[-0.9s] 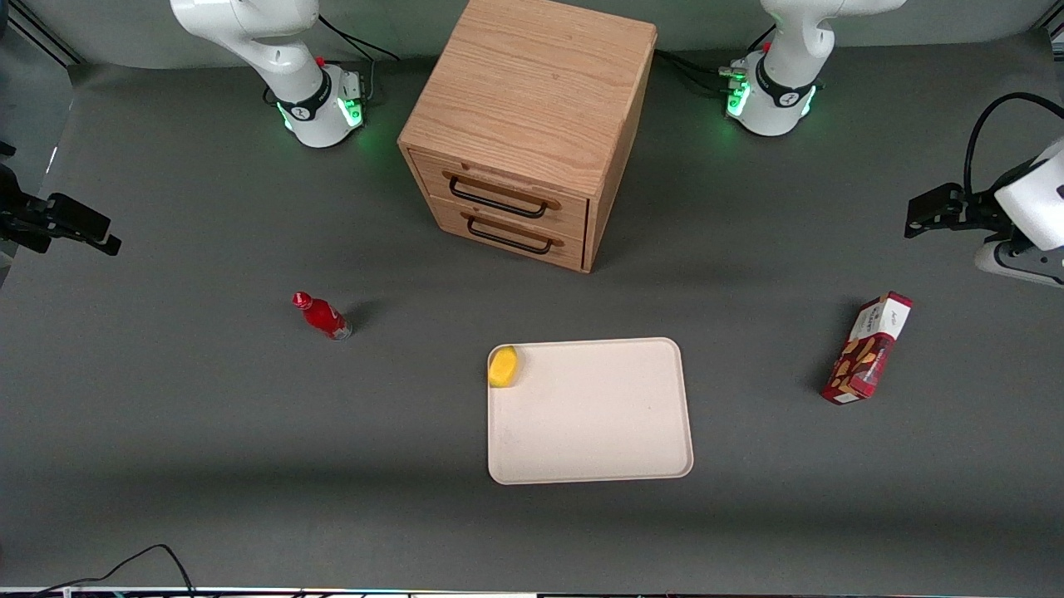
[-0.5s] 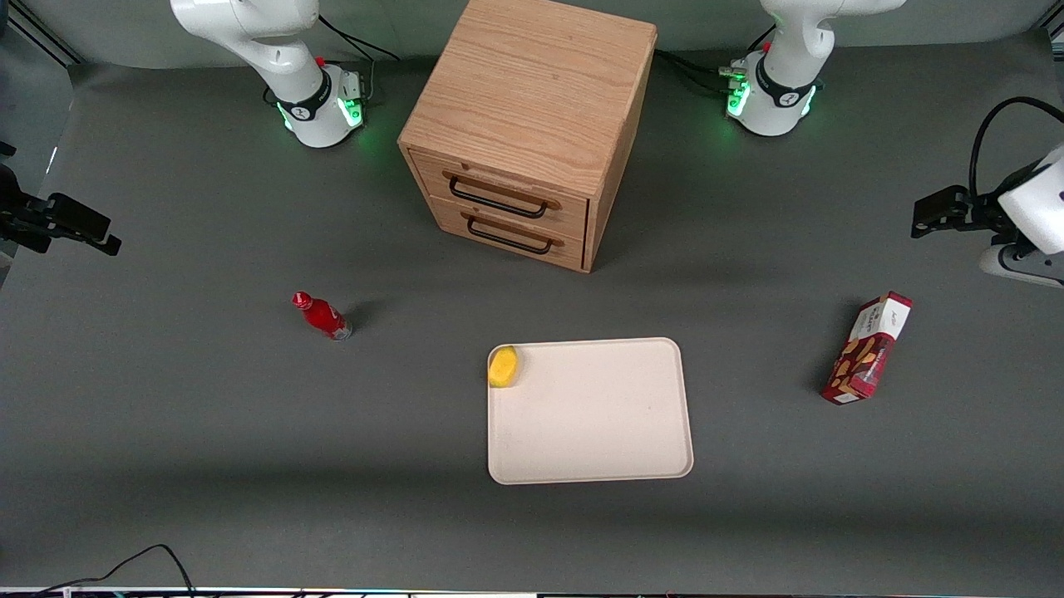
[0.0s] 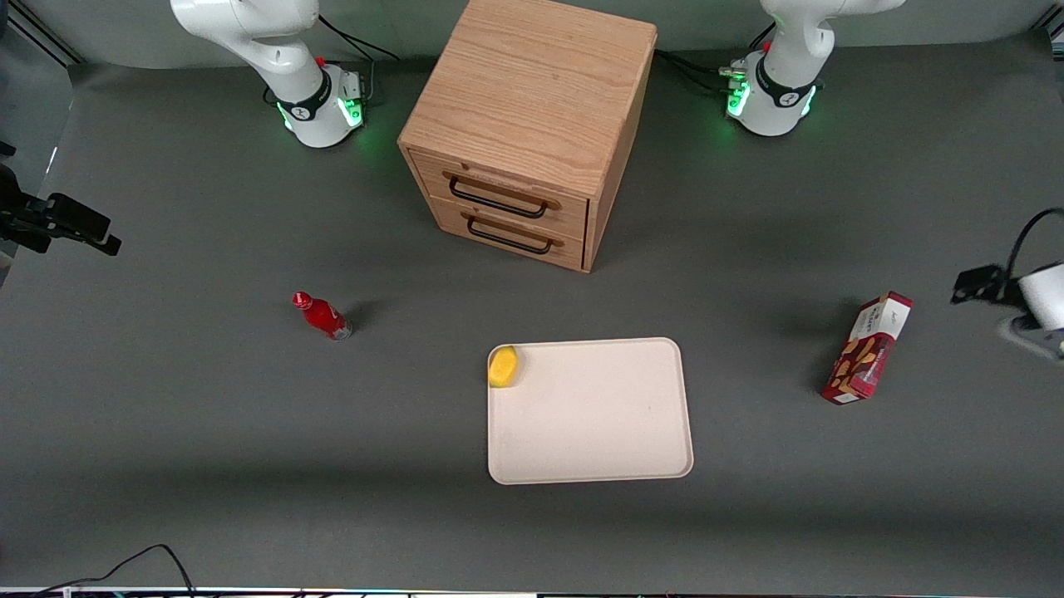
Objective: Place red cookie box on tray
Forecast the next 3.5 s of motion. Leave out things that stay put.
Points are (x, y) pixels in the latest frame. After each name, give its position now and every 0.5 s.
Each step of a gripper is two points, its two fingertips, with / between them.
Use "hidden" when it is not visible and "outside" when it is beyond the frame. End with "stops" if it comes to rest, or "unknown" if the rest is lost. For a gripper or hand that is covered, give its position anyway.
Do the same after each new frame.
red cookie box: (868, 349) (868, 349) (870, 354) (802, 353) (734, 352) (708, 367) (693, 385) (677, 404)
right gripper: (953, 301)/(961, 276) (868, 354)/(863, 327) (869, 359)/(862, 334) (801, 363)/(795, 338) (734, 368)/(727, 341) (758, 350)/(753, 324) (806, 326)/(804, 301) (854, 303)/(855, 278)

